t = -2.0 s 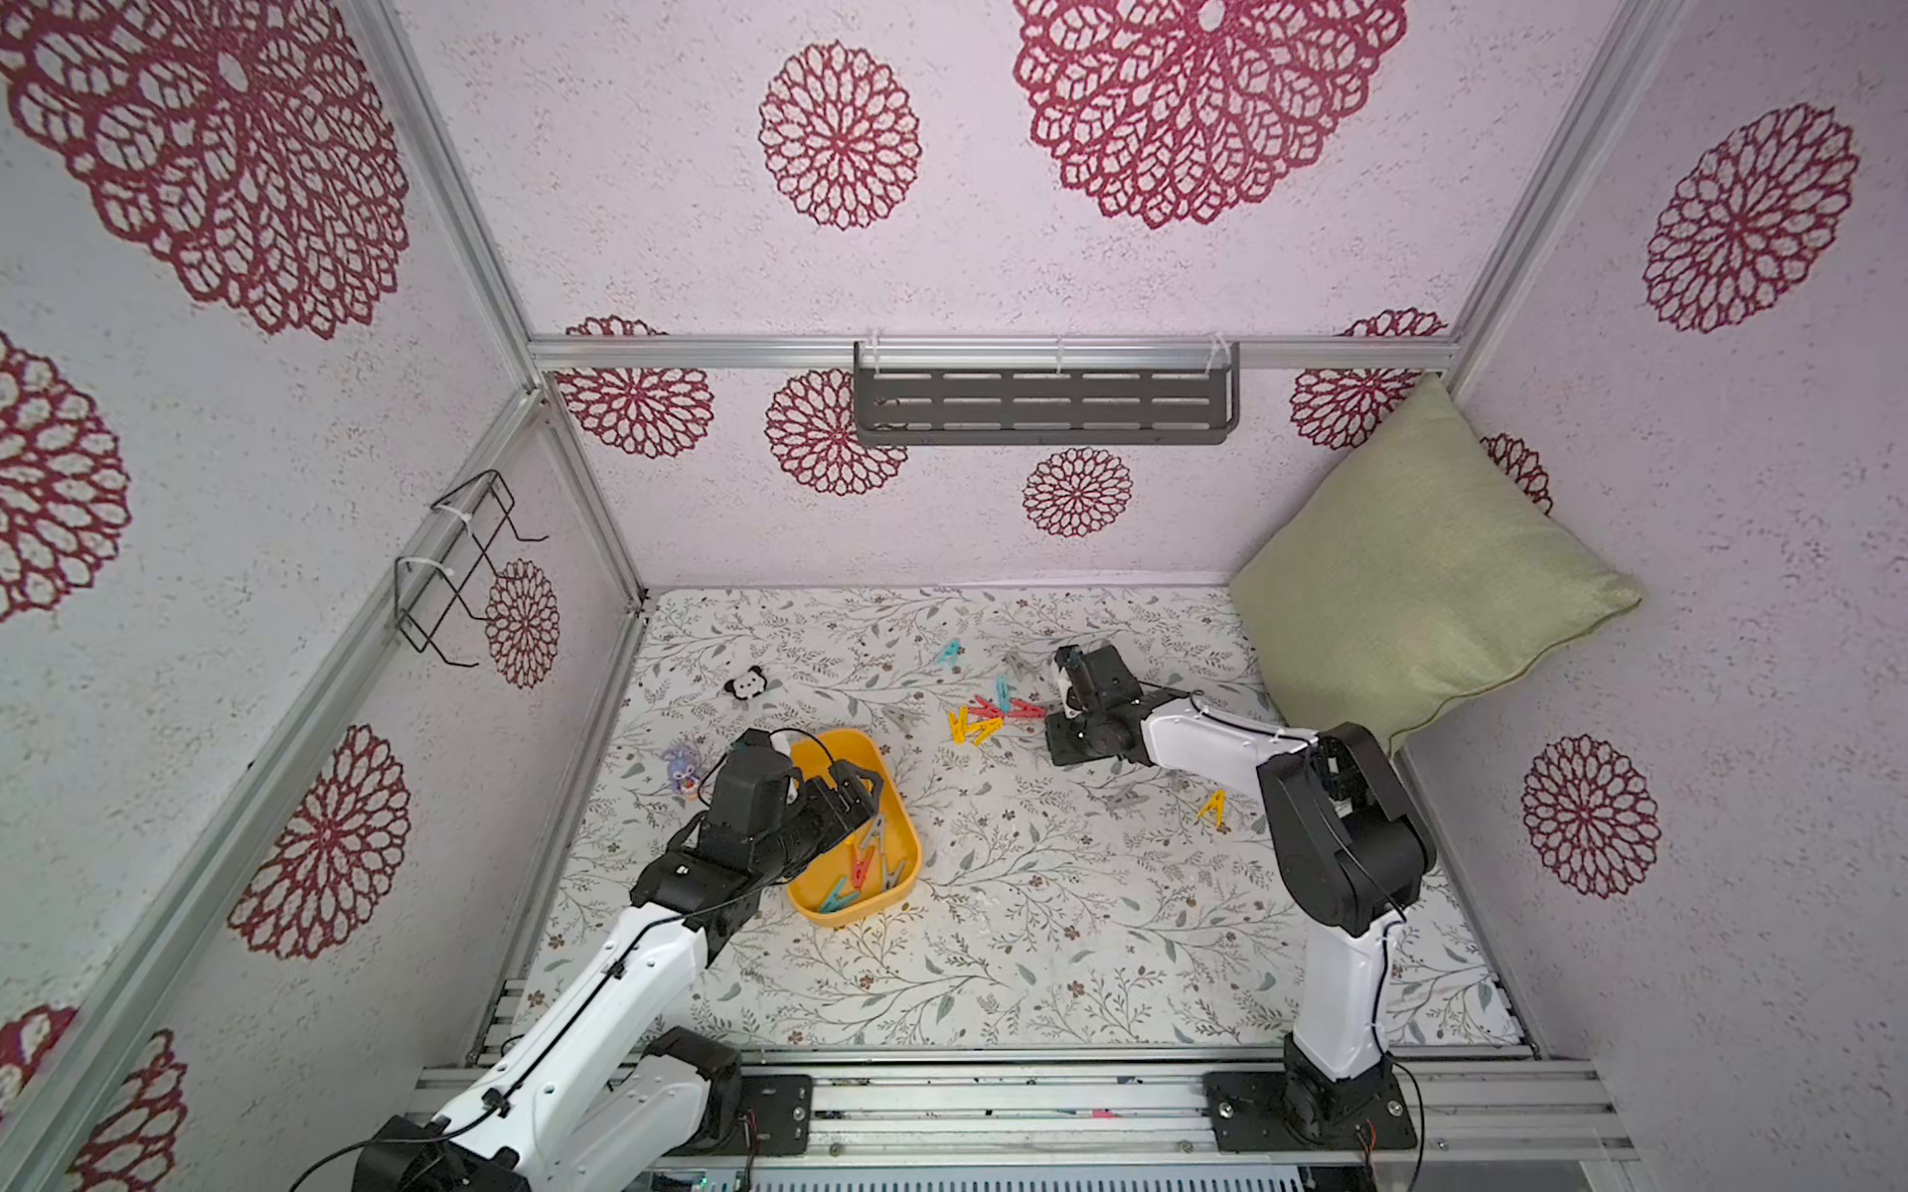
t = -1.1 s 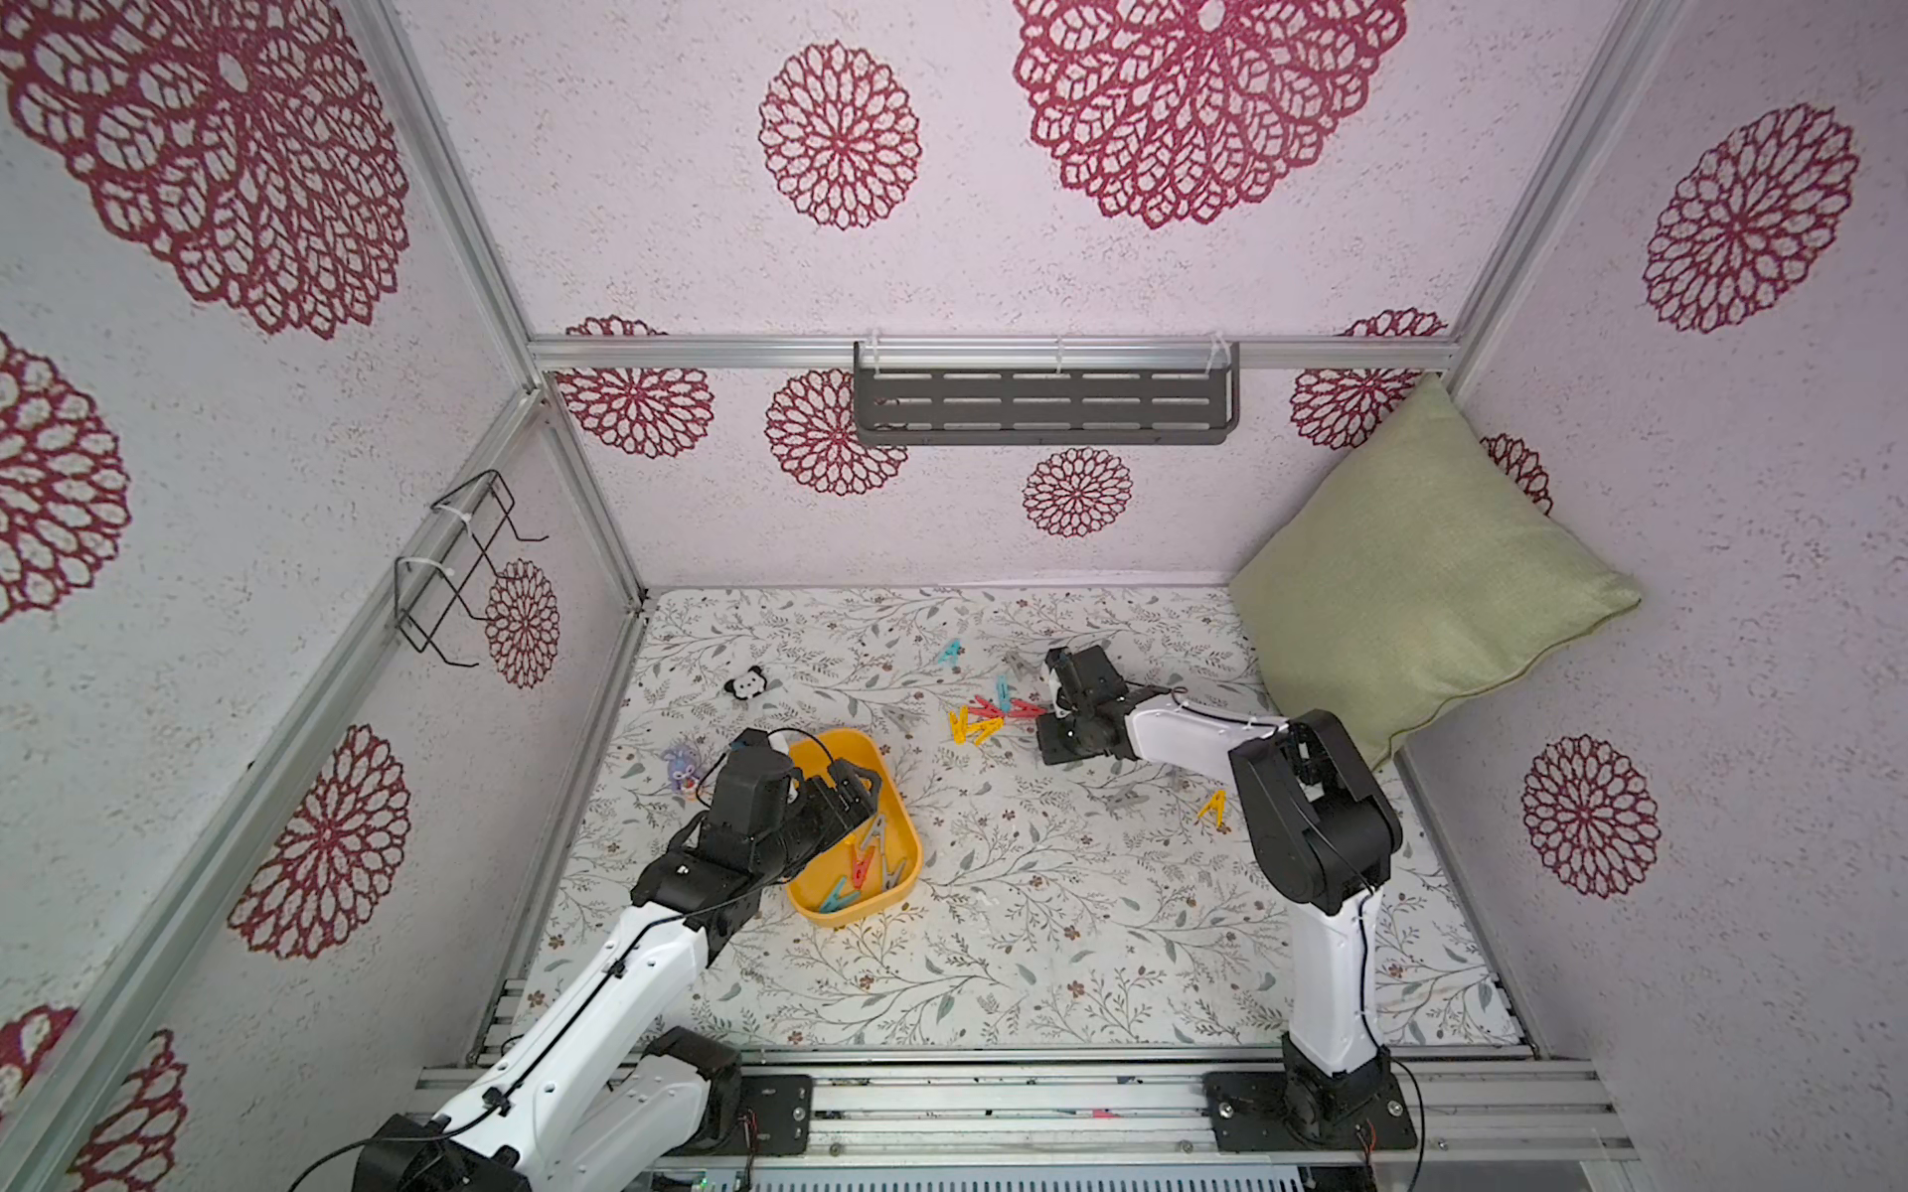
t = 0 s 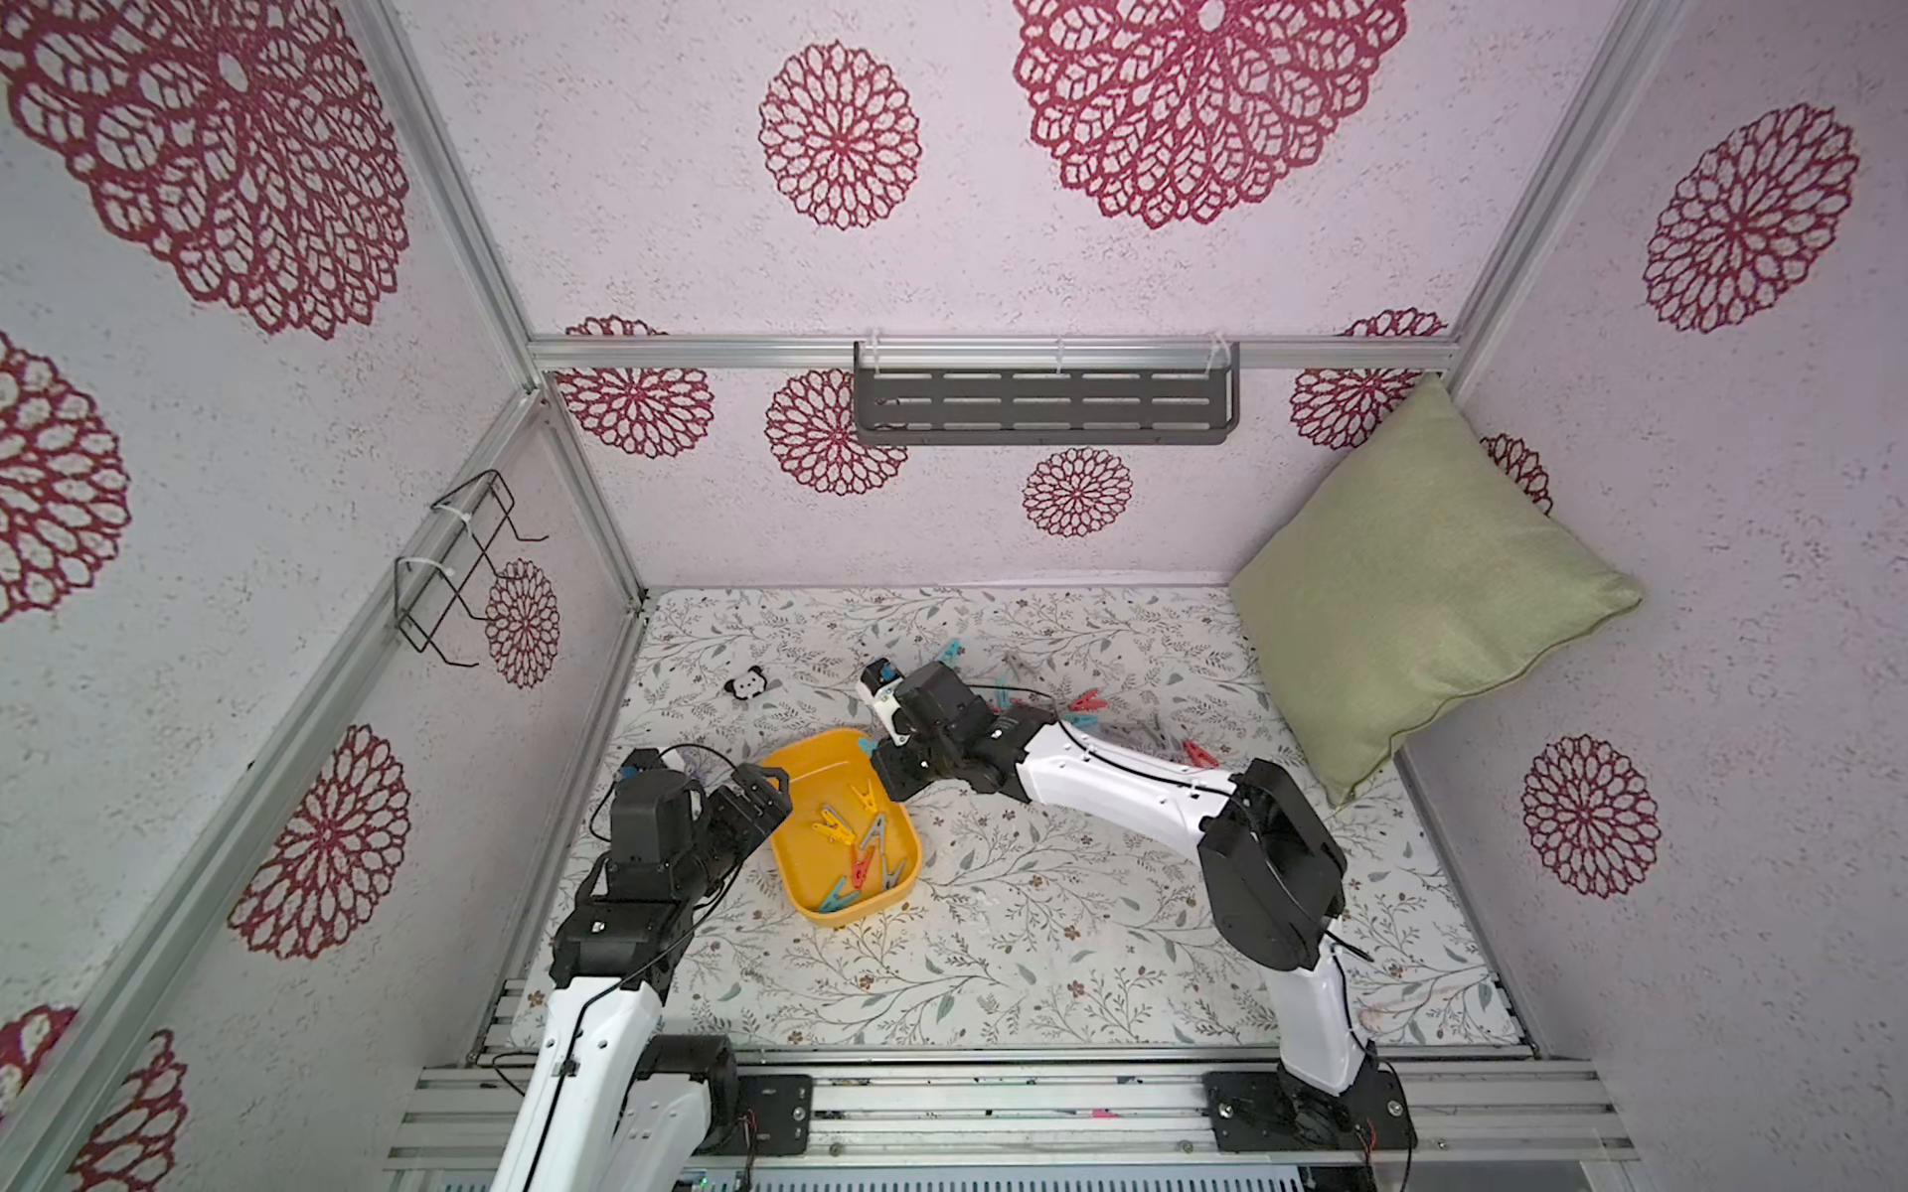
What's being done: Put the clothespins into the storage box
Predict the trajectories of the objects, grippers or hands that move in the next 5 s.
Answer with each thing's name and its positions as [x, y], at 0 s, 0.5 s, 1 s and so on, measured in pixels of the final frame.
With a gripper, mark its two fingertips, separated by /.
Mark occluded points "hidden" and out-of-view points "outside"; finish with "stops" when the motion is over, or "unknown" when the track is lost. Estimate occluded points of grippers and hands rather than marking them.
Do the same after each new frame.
robot's left gripper: [734, 828]/[784, 774] [729, 846]/[776, 791] [748, 845]/[792, 790] [804, 832]/[855, 787] [846, 817]/[901, 778] [850, 813]/[905, 775] [850, 812]/[905, 774] [844, 810]/[898, 771] [839, 815]/[893, 776] stops
robot's right gripper: [876, 762]/[878, 761] [843, 807]/[855, 799] [861, 786]/[884, 772] [1030, 744]/[1060, 740] [1117, 763]/[1152, 770] [1114, 770]/[1146, 777] [1111, 773]/[1126, 776] [1099, 770]/[1101, 770] [1081, 768]/[1083, 768] [1064, 768]/[1079, 770] [1057, 770]/[1060, 770]

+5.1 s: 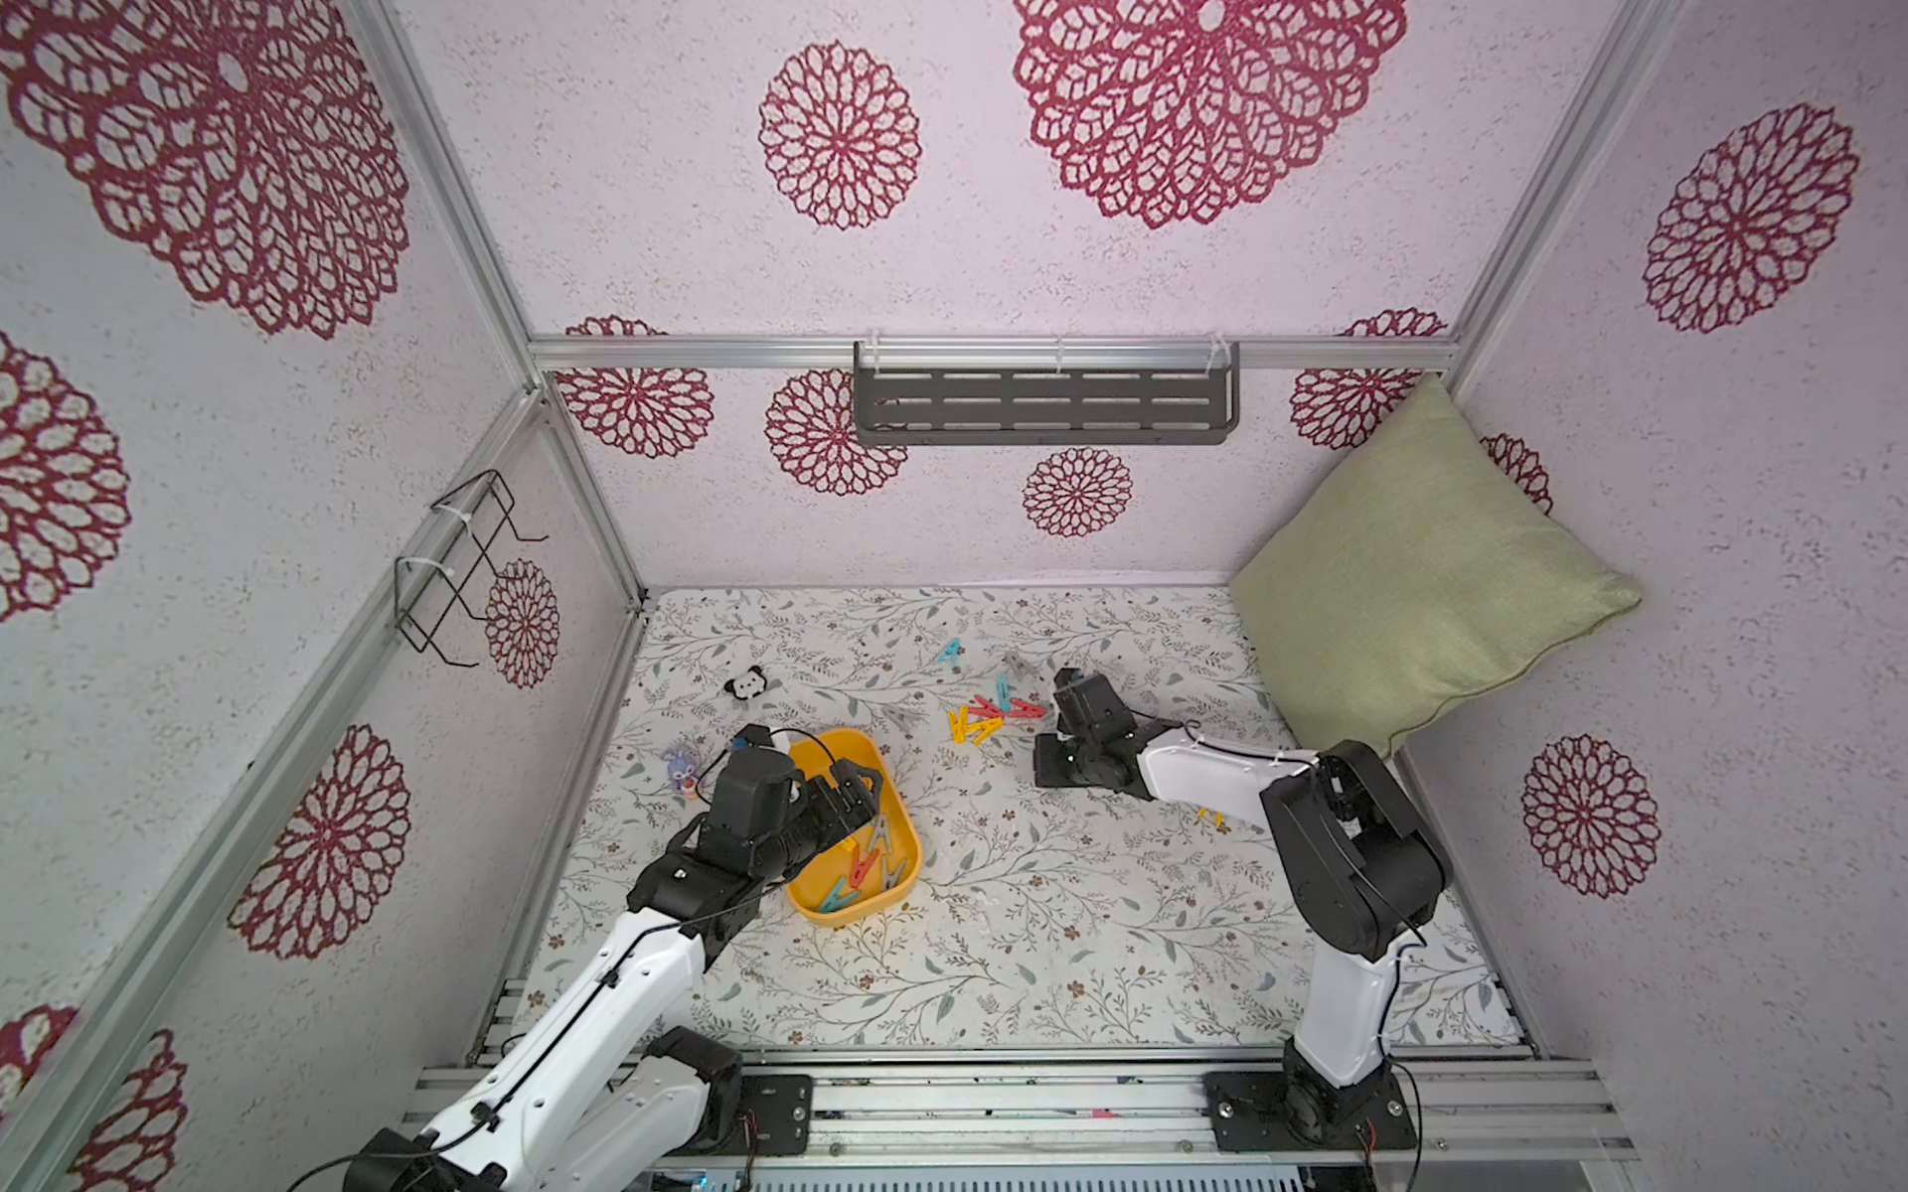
robot's left gripper: [820, 815]/[876, 775] [745, 826]/[795, 775] [731, 840]/[777, 785] [763, 840]/[807, 788] [824, 835]/[875, 793] [864, 815]/[918, 778] [874, 807]/[929, 771] [874, 807]/[929, 771] [869, 805]/[924, 770] [791, 793]/[844, 749] [744, 835]/[789, 781]
robot's right gripper: [1040, 764]/[1043, 764] [888, 758]/[891, 757] [836, 807]/[852, 800] [880, 774]/[905, 763] [1076, 748]/[1103, 749] [1201, 780]/[1227, 790] [1206, 805]/[1225, 812] [1207, 810]/[1221, 815] [1202, 804]/[1204, 805] [1051, 757]/[1053, 756] [887, 801]/[889, 800]

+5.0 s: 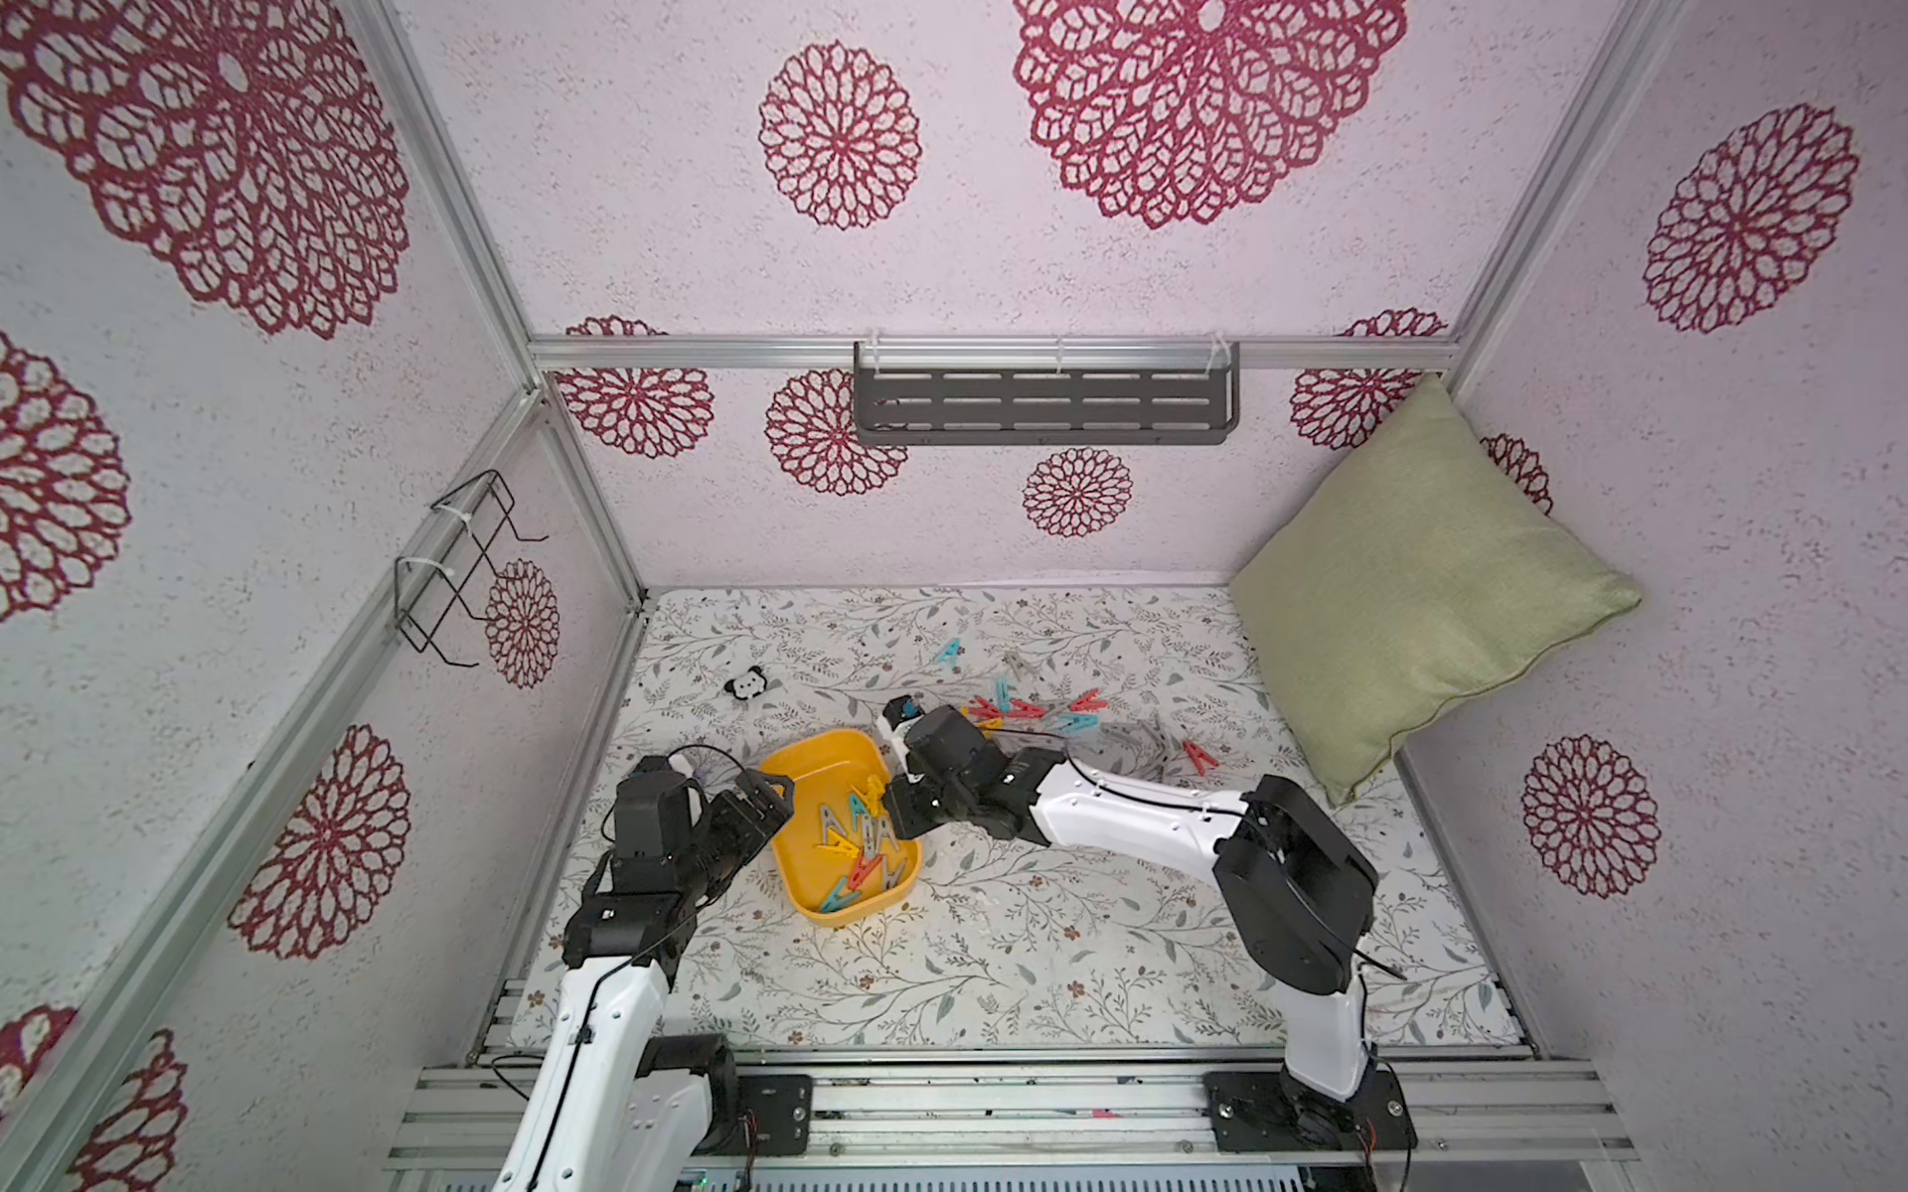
robot's left gripper: [744, 835]/[789, 781] [741, 842]/[781, 787] [793, 832]/[841, 783] [854, 814]/[907, 774] [881, 806]/[935, 769] [882, 807]/[936, 770] [883, 808]/[937, 772] [872, 800]/[927, 764] [791, 797]/[842, 752] [736, 823]/[778, 768] [747, 832]/[784, 777]
robot's right gripper: [887, 801]/[890, 800] [846, 820]/[870, 807] [956, 748]/[984, 740] [1108, 750]/[1137, 753] [1143, 764]/[1167, 768] [1149, 775]/[1169, 778] [1156, 769]/[1161, 769] [1125, 777]/[1129, 777] [984, 775]/[987, 774] [871, 816]/[874, 814] [858, 826]/[881, 812]

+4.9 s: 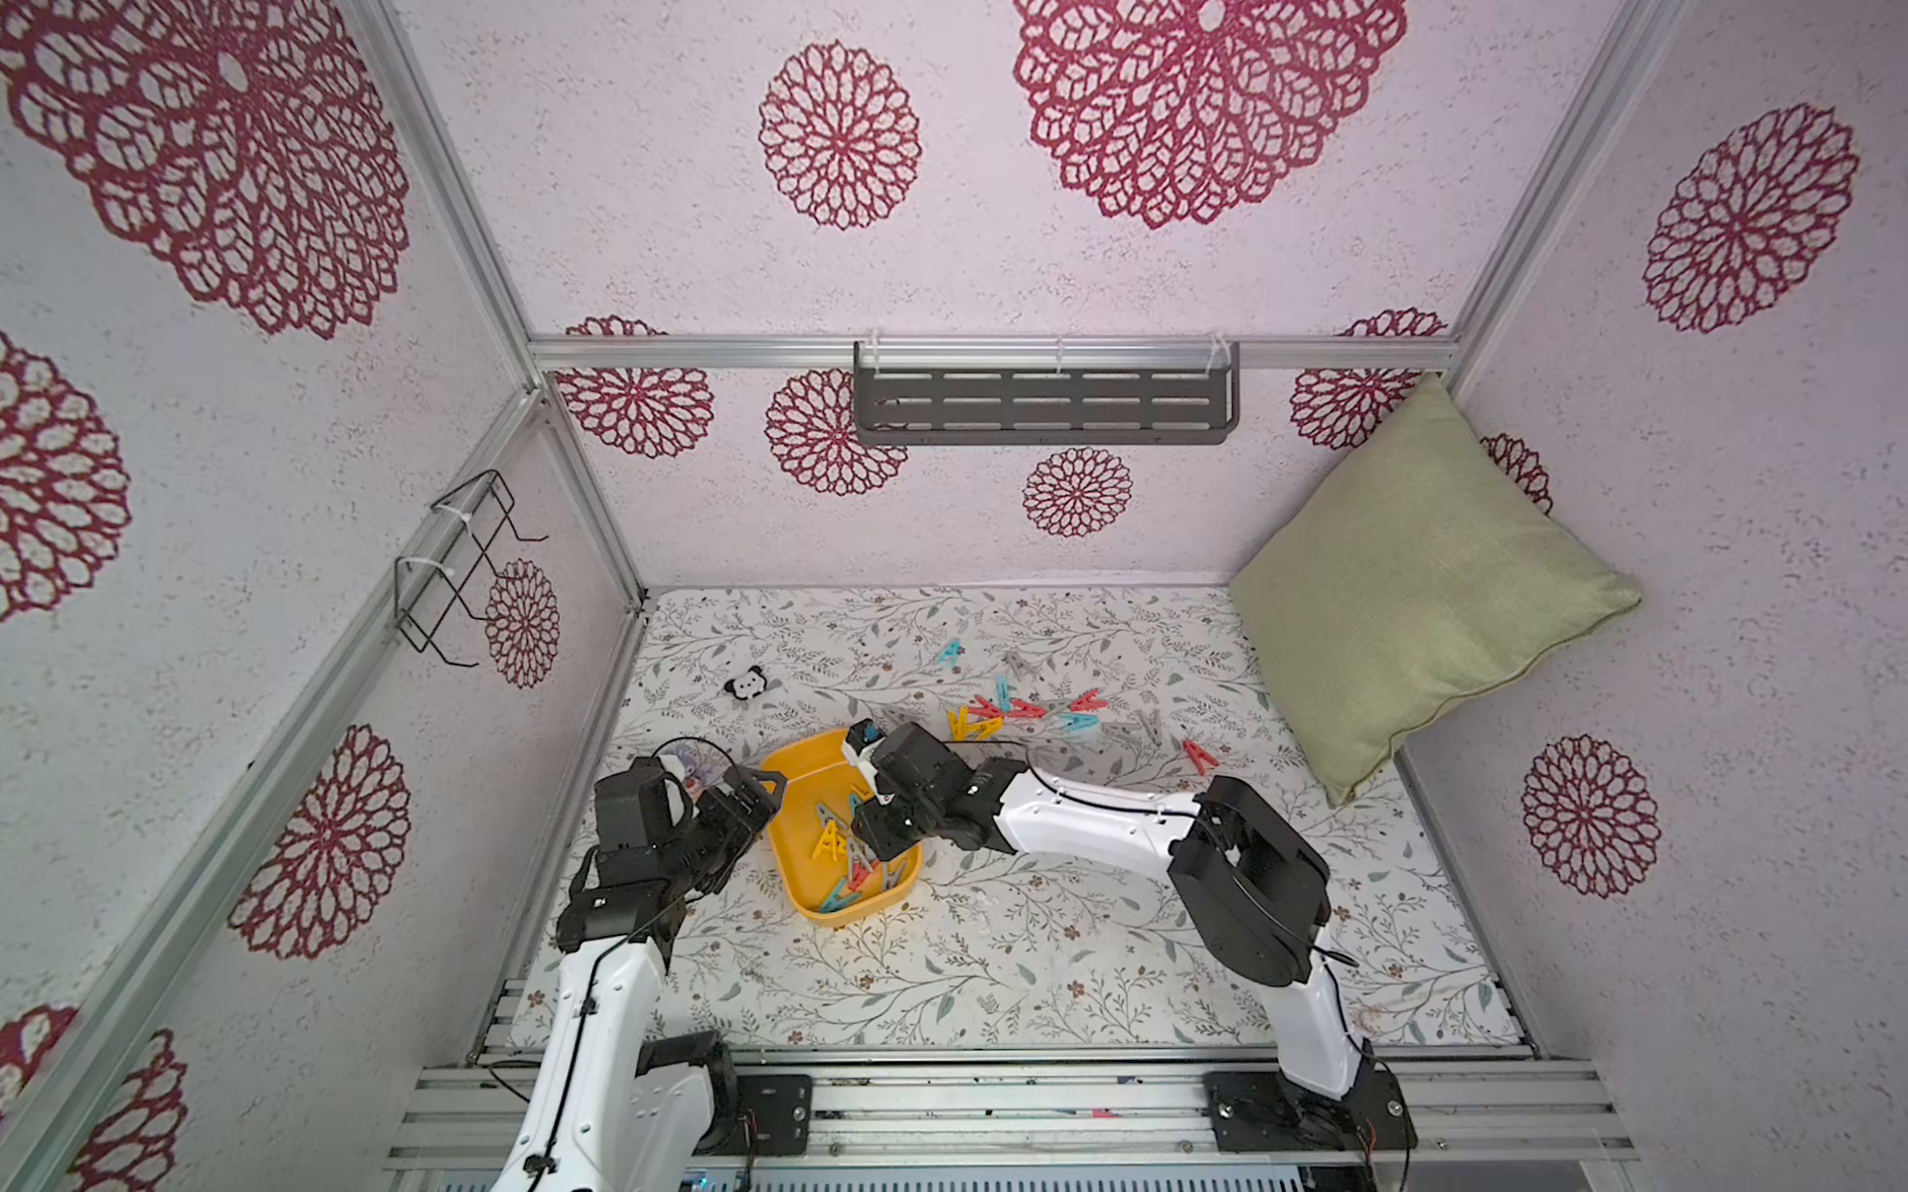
robot's left gripper: [744, 833]/[782, 778] [796, 826]/[840, 777] [857, 804]/[906, 763] [886, 801]/[937, 764] [895, 803]/[946, 767] [895, 803]/[946, 767] [887, 797]/[941, 762] [829, 779]/[881, 738] [736, 806]/[780, 752] [729, 824]/[767, 767] [775, 818]/[816, 767]
robot's right gripper: [856, 828]/[877, 816] [947, 760]/[973, 751] [1094, 730]/[1124, 732] [1174, 747]/[1208, 753] [1185, 755]/[1213, 761] [1185, 760]/[1198, 762] [1169, 752]/[1173, 752] [1048, 738]/[1050, 738] [883, 776]/[886, 774] [851, 816]/[867, 806] [917, 767]/[941, 757]

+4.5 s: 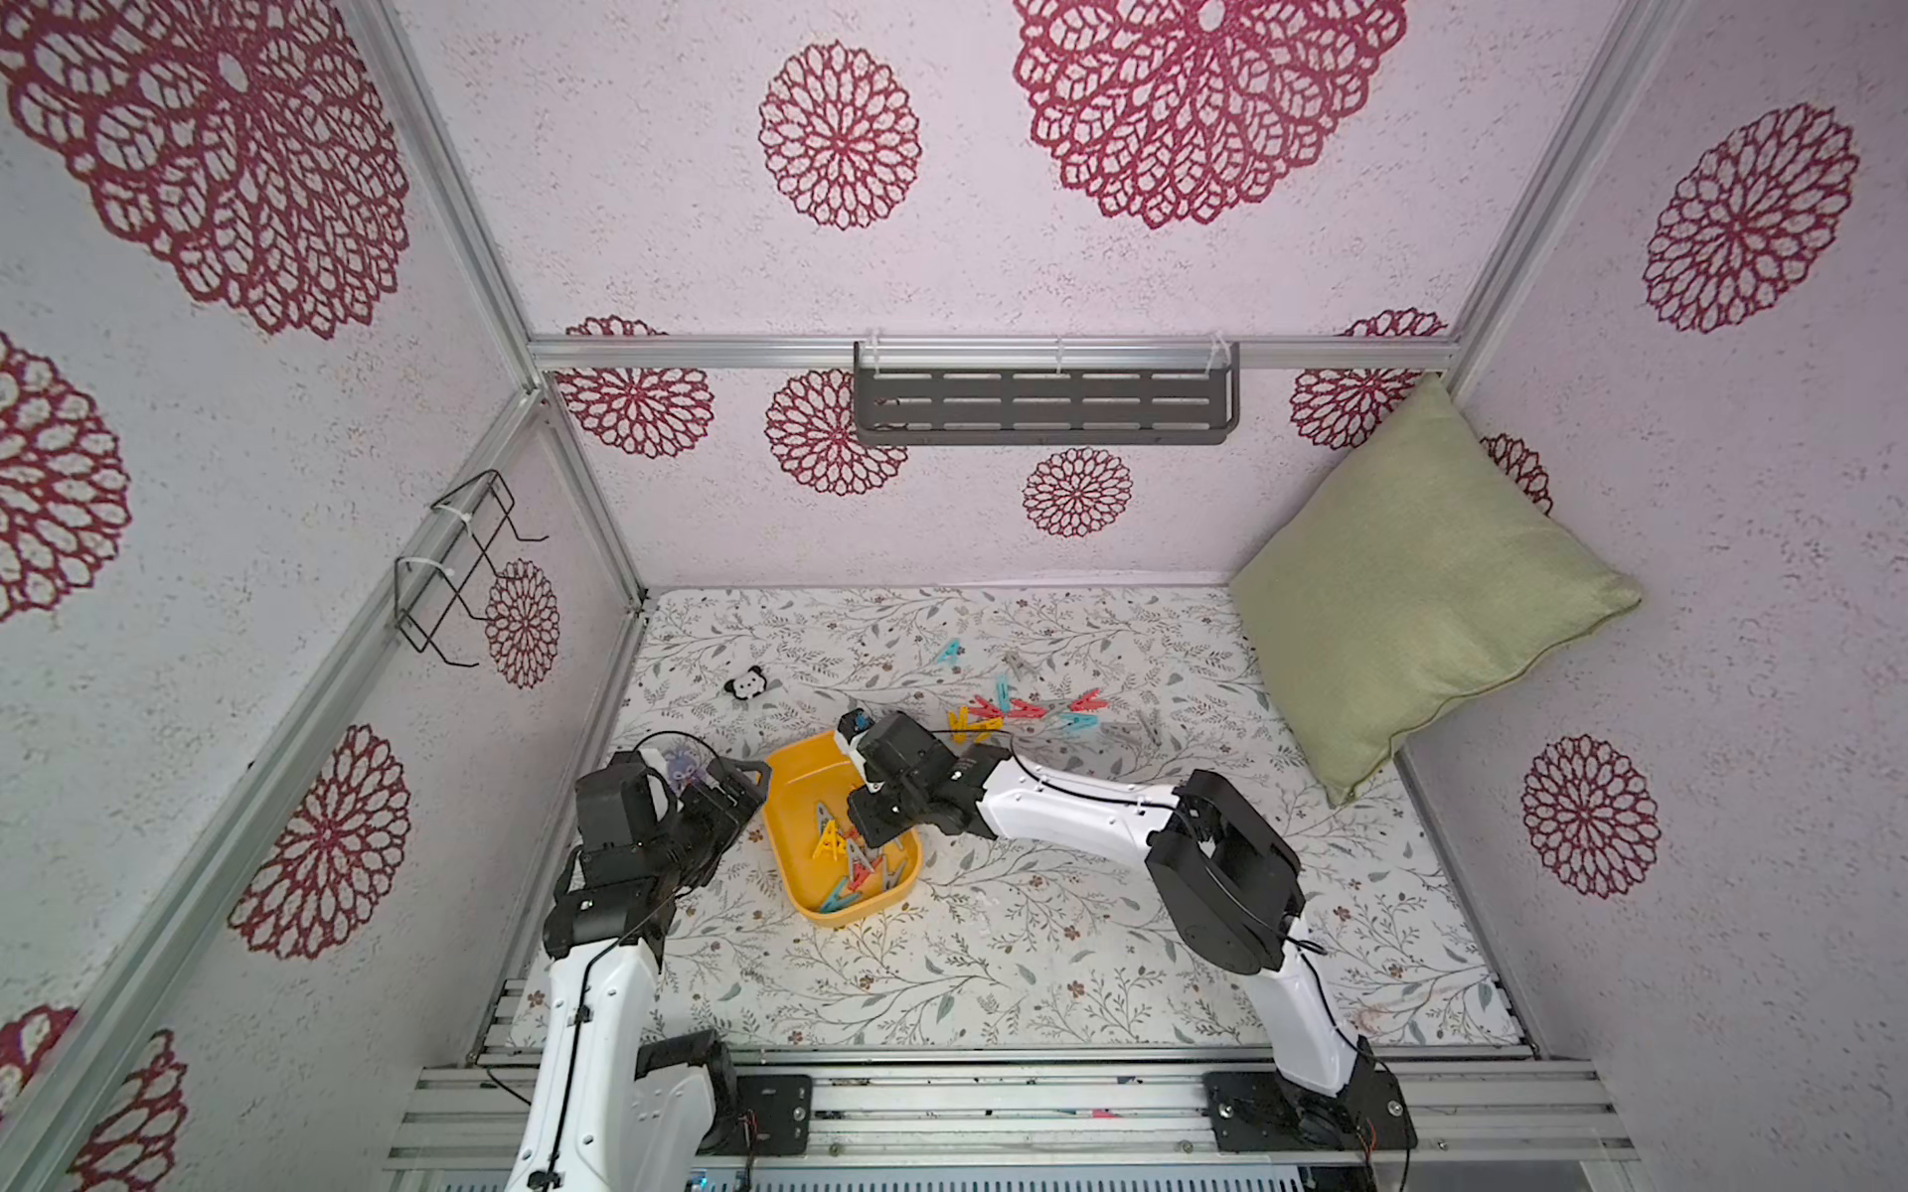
grey clothespin: [1148, 730] hidden hidden hidden hidden [1148, 730] hidden hidden hidden hidden [868, 846]
robot's left gripper: [728, 824]/[766, 767] [768, 818]/[808, 766] [843, 803]/[891, 761] [891, 802]/[942, 766] [899, 801]/[951, 766] [902, 803]/[954, 768] [903, 792]/[957, 758] [846, 772]/[901, 735] [753, 798]/[803, 748] [717, 826]/[758, 769] [742, 837]/[778, 780]
robot's right gripper: [852, 816]/[866, 807] [908, 775]/[932, 764] [1063, 731]/[1093, 730] [1155, 704]/[1180, 709] [1151, 705]/[1172, 709] [1153, 708]/[1163, 710] [1161, 718]/[1164, 718] [1086, 718]/[1089, 718] [963, 728]/[966, 728] [866, 775]/[869, 774] [855, 791]/[873, 781]

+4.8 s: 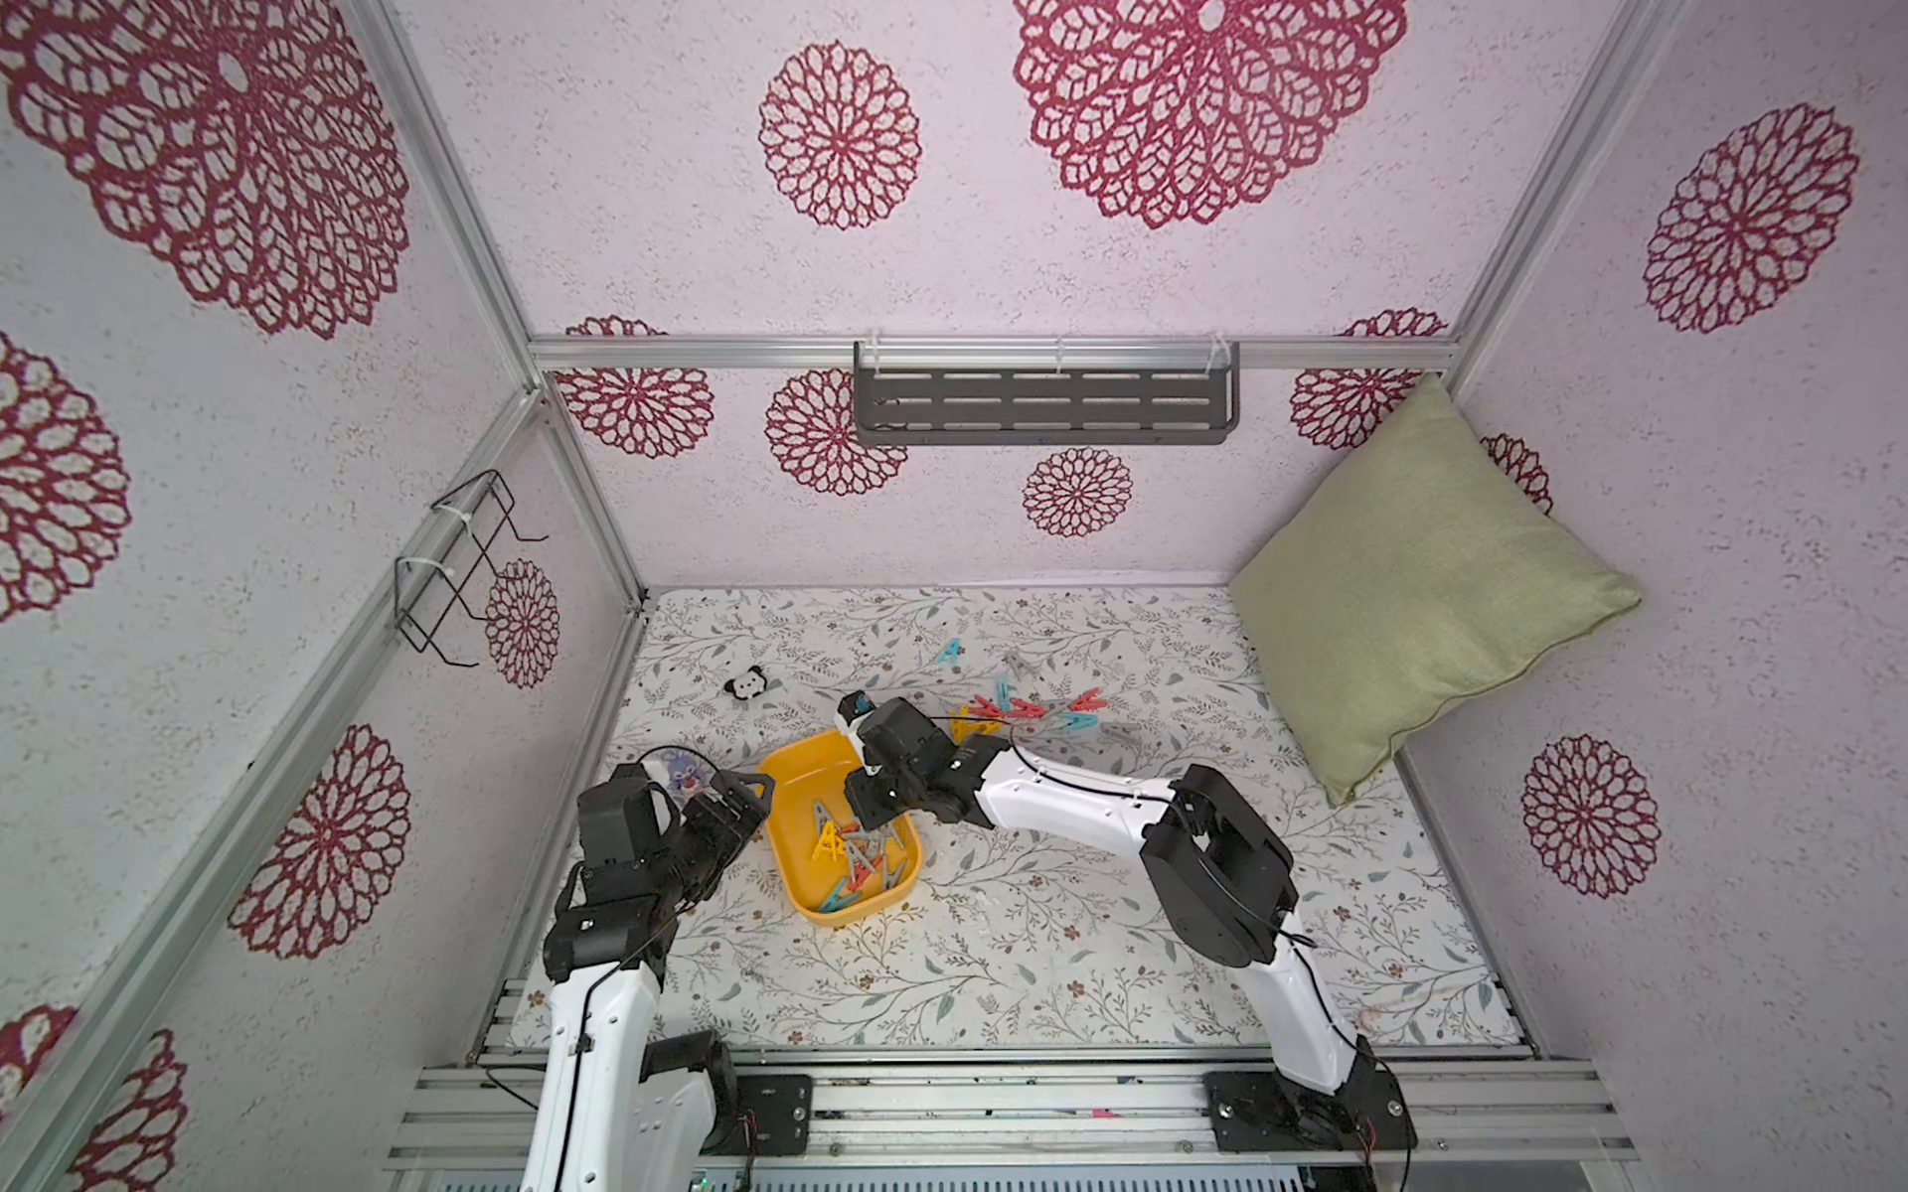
red clothespin: [1085, 703] [1085, 703] [1085, 703] [1085, 703] [1085, 703] [1085, 704] [1086, 708] [1088, 715] hidden hidden [859, 832]
robot's left gripper: [731, 837]/[770, 780] [789, 831]/[830, 780] [852, 806]/[901, 765] [872, 807]/[924, 769] [872, 807]/[924, 769] [876, 808]/[928, 770] [878, 808]/[930, 770] [859, 802]/[913, 764] [776, 814]/[826, 767] [728, 854]/[771, 797] [753, 856]/[794, 799]
robot's right gripper: [848, 794]/[863, 787] [916, 743]/[939, 735] [1071, 673]/[1098, 675] [1075, 677]/[1103, 681] [1075, 677]/[1100, 681] [1081, 682]/[1101, 686] [1088, 684]/[1092, 685] [1075, 691]/[1077, 692] [936, 704]/[939, 704] [843, 766]/[846, 765] [842, 778]/[864, 769]

